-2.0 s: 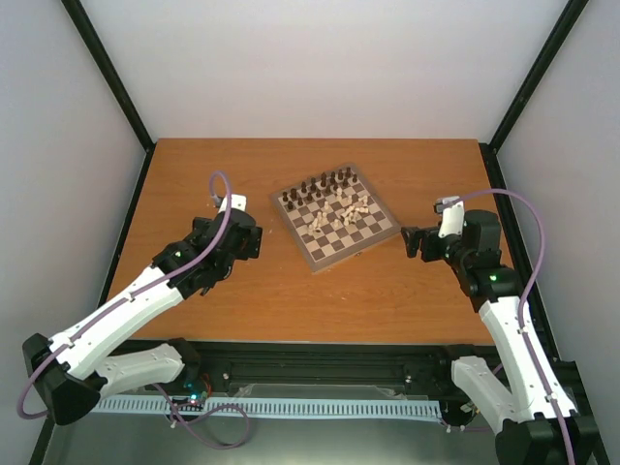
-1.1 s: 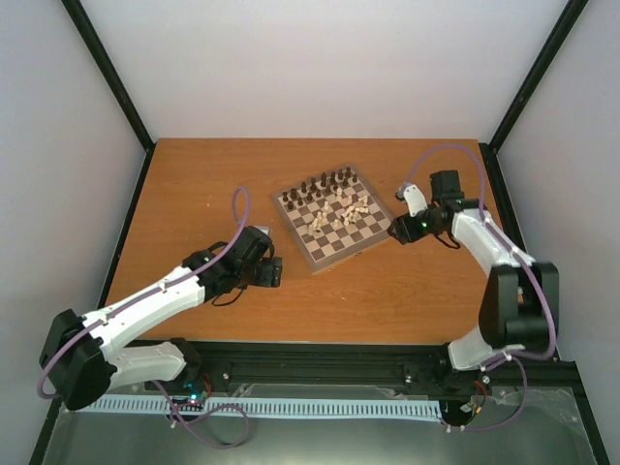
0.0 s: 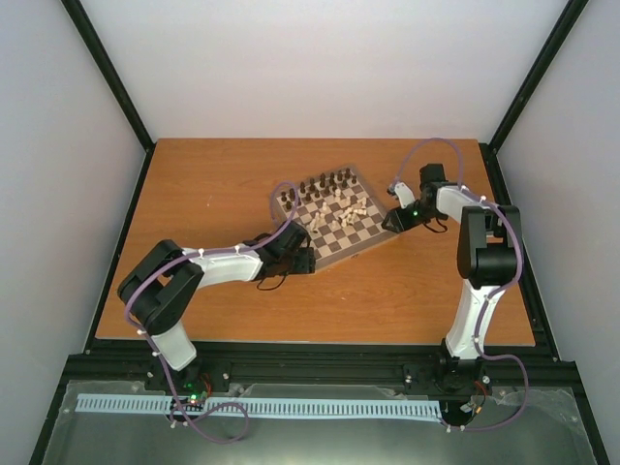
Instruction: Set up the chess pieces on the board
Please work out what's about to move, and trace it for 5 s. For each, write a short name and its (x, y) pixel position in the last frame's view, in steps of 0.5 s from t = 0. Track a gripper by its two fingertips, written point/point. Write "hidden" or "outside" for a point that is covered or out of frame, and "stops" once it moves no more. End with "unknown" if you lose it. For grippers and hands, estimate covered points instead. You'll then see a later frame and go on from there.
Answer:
wooden chessboard: (335, 216) (337, 224) (337, 241) (333, 254) stops
white pawn: (344, 223) (343, 231) (340, 253) (336, 265) (336, 265) (336, 265) (336, 265) hidden hidden hidden hidden
white pawn: (309, 229) hidden (301, 244) (296, 258) stops
white chess piece: (313, 224) (311, 227) (309, 243) (304, 255) stops
white bishop: (334, 225) (332, 231) (329, 251) (325, 263) (325, 263) (325, 263) (325, 263) (325, 263) (325, 263) (325, 263) hidden
robot's left gripper: (292, 261)/(314, 260) (293, 260)/(309, 259) (284, 272)/(300, 272) (277, 282)/(294, 283) (248, 240)/(286, 243) (243, 244)/(274, 255) (249, 210)/(281, 220) (235, 214)/(265, 222) (240, 216)/(269, 225) stops
robot's right gripper: (382, 228)/(391, 224) (384, 244)/(392, 239) (385, 277)/(392, 270) (383, 294)/(390, 285) (388, 254)/(399, 244) (354, 248)/(362, 237) (336, 259)/(340, 252) (331, 267)/(334, 259) (334, 266)/(335, 262) (332, 269)/(334, 266) (326, 275)/(327, 272)

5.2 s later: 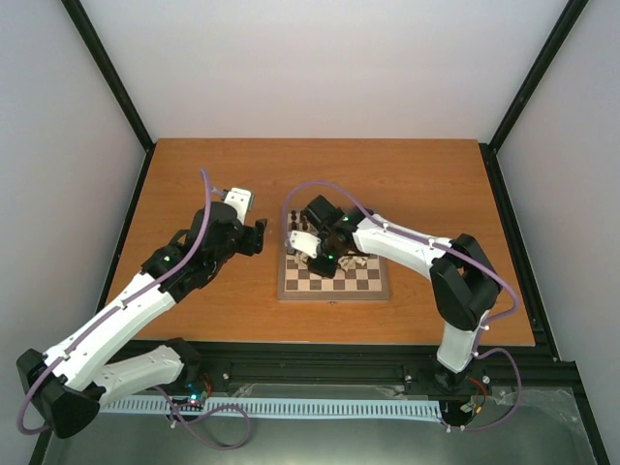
robot's left gripper: (235, 213)/(265, 221) (212, 207)/(245, 211) (211, 207)/(244, 210) (211, 207)/(244, 210) (209, 207)/(242, 210) (210, 207)/(242, 210) (211, 207)/(243, 210) (265, 236)/(287, 243) (290, 249)/(306, 256) stops
robot's right gripper: (311, 271)/(312, 268) (293, 279)/(293, 276) (291, 275)/(291, 272) (291, 277)/(293, 269) (298, 260)/(301, 252) (296, 254)/(299, 246) (294, 258)/(297, 250) (342, 226)/(348, 217) (348, 230)/(355, 222) stops

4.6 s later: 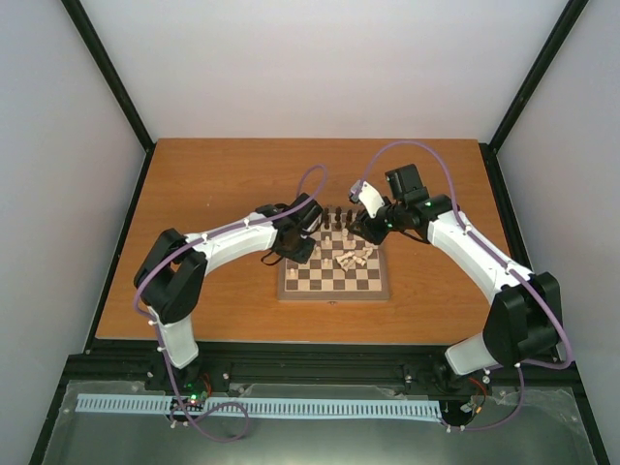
robot's left gripper: (294, 251)/(303, 254) (293, 252)/(302, 256) (295, 256)/(302, 259) (295, 254)/(300, 256) (303, 247)/(307, 249) (308, 247)/(313, 249) (314, 230)/(318, 232) (320, 224)/(323, 226) (325, 223)/(329, 225) stops
robot's right gripper: (350, 229)/(356, 221) (350, 229)/(356, 222) (350, 231)/(357, 224) (348, 235)/(354, 227) (345, 239)/(351, 232) (345, 239)/(351, 233) (348, 231)/(350, 230) (342, 227)/(340, 229) stops

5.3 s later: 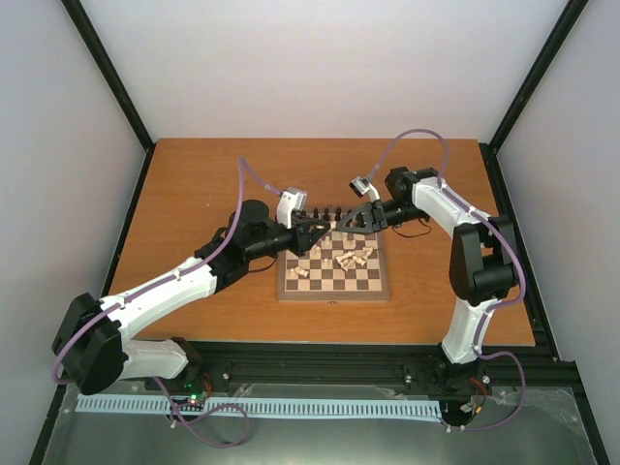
white pawn: (333, 225) (335, 220) (345, 219) (358, 221) hidden hidden (373, 273) stops
robot's left gripper: (327, 224)/(330, 226) (324, 228)/(327, 230) (316, 221)/(320, 223) (313, 228)/(317, 229) (308, 241)/(313, 242) (307, 241)/(312, 243) (306, 242)/(311, 243) (311, 254)/(315, 256) (322, 282)/(326, 285) (316, 277)/(328, 286) (322, 271)/(331, 279)
robot's right gripper: (337, 227)/(335, 228) (339, 223)/(339, 224) (346, 219)/(346, 219) (366, 231)/(367, 229) (374, 266)/(375, 263) (376, 271)/(377, 268) (375, 275)/(376, 272) (371, 255)/(377, 245) (384, 243)/(393, 236) stops

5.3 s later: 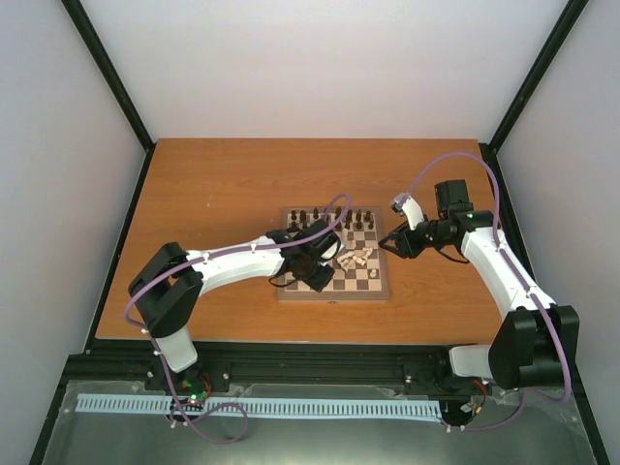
robot's left gripper: (319, 276)/(328, 282) (320, 278)/(325, 282) (318, 279)/(322, 282) (315, 279)/(319, 282) (312, 279)/(320, 285) (294, 252)/(311, 263) (234, 238)/(257, 239) (230, 232)/(255, 233) stops
robot's right gripper: (381, 244)/(389, 237) (381, 244)/(389, 237) (381, 244)/(389, 237) (380, 245)/(388, 237) (380, 246)/(388, 239) (377, 235)/(385, 228) (318, 249)/(323, 240) (304, 273)/(308, 262) (301, 277)/(305, 266) (305, 277)/(309, 267) (308, 274)/(310, 270)

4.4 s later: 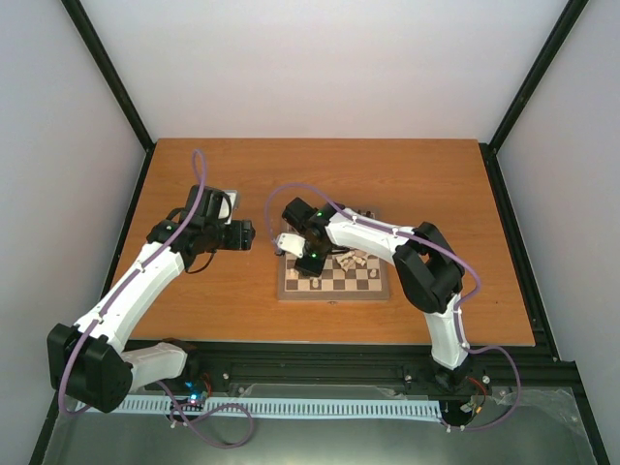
white chess piece: (301, 271) hidden (306, 239) (307, 238) (308, 238) (309, 238) (310, 238) (305, 249) hidden hidden hidden
robot's left gripper: (228, 232)/(254, 233) (228, 232)/(254, 233) (236, 234)/(260, 234) (280, 239)/(289, 231) (300, 235)/(306, 227) (305, 238)/(310, 232) (310, 236)/(312, 233) (302, 240)/(305, 240) (301, 268)/(305, 269) (303, 272)/(307, 274) (305, 274)/(309, 276)
robot's right gripper: (304, 276)/(308, 266) (307, 275)/(308, 270) (311, 254)/(313, 250) (311, 243)/(313, 239) (314, 244)/(316, 240) (314, 244)/(316, 240) (313, 246)/(317, 237) (340, 236)/(350, 222) (340, 244)/(350, 230) stops

